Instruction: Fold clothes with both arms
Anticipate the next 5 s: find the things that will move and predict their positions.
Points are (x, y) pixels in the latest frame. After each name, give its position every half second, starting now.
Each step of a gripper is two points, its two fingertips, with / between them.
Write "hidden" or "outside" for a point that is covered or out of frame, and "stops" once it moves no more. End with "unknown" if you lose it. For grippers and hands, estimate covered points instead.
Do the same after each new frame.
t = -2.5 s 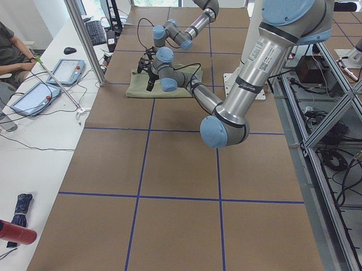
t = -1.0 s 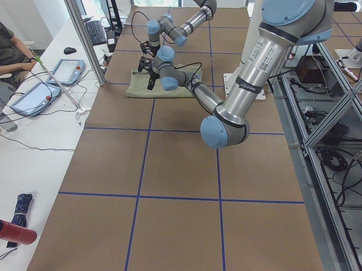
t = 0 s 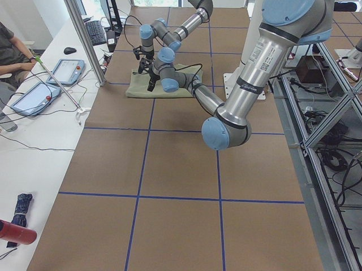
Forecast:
robot's left gripper: (149, 90)/(152, 78) (149, 90)/(152, 78) (149, 90)/(152, 78) (149, 90)/(152, 78) (149, 90)/(152, 78) (149, 90)/(152, 78) (152, 90)/(155, 78) (167, 91)/(167, 78) (188, 93)/(184, 82) (204, 94)/(199, 84) (205, 97)/(199, 88)
robot's right gripper: (153, 71)/(149, 62) (153, 72)/(149, 64) (154, 72)/(150, 64) (152, 69)/(148, 61) (152, 67)/(148, 59) (151, 66)/(147, 58) (151, 64)/(147, 56) (160, 55)/(156, 48) (165, 51)/(162, 45) stops

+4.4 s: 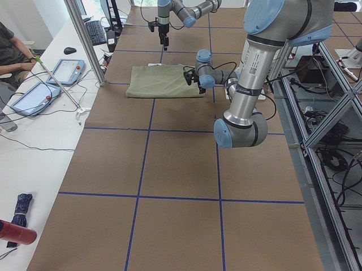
robot's left gripper: (202, 93)/(197, 83) (205, 97)/(200, 87) (204, 98)/(199, 89) (204, 97)/(200, 90) (204, 97)/(201, 92) (203, 96)/(201, 93) (203, 92)/(202, 92) (205, 86)/(205, 86) stops
robot's right gripper: (166, 51)/(162, 45) (166, 51)/(163, 45) (166, 51)/(163, 45) (166, 51)/(163, 46) (166, 52)/(163, 46) (166, 52)/(163, 46) (168, 52)/(165, 47) (182, 62)/(183, 56) (194, 67)/(198, 61) (201, 69)/(205, 63) (201, 73)/(206, 67)

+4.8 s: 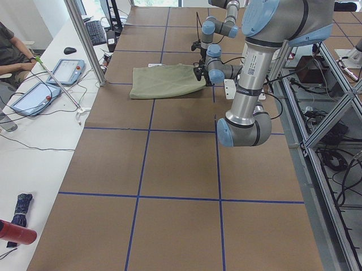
robot's right gripper: (202, 71)/(206, 65) (201, 74)/(206, 68) (201, 74)/(206, 67) (198, 72)/(205, 67) (196, 71)/(204, 67) (198, 72)/(206, 68) (199, 72)/(206, 68) (199, 72)/(206, 68) (200, 73)/(205, 70) (201, 71)/(202, 71) (201, 70)/(202, 70)

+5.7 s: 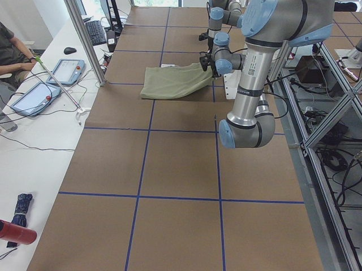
olive green shirt: (176, 82) (181, 83) (186, 84) (183, 84) (180, 83) stops
robot's left gripper: (218, 76)/(218, 75) (223, 76)/(223, 76) (211, 76)/(211, 76) (194, 77)/(194, 76) (180, 83)/(180, 83) (173, 83)/(173, 83) (163, 86)/(162, 80) (155, 90)/(152, 79) (138, 105)/(140, 92) (133, 134)/(141, 122) (145, 165)/(156, 151)
robot's right gripper: (216, 63)/(216, 62) (221, 61)/(221, 60) (210, 62)/(211, 62) (192, 62)/(193, 62) (176, 66)/(176, 66) (170, 68)/(171, 68) (163, 69)/(166, 68) (152, 63)/(161, 60) (148, 44)/(153, 40) (155, 23)/(156, 17) (163, 14)/(162, 8)

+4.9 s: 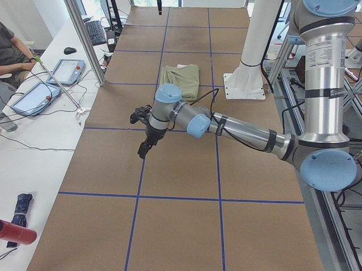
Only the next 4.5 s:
robot's left gripper: (144, 162)/(155, 149) (139, 170)/(150, 156) (147, 190)/(156, 172) (162, 196)/(167, 177) (166, 198)/(172, 179) (166, 202)/(172, 183) (165, 203)/(171, 184) (165, 203)/(168, 184) stops
robot's right gripper: (162, 14)/(161, 8) (167, 15)/(167, 9) (170, 15)/(169, 9) (173, 12)/(173, 7) (178, 9)/(179, 4) stops

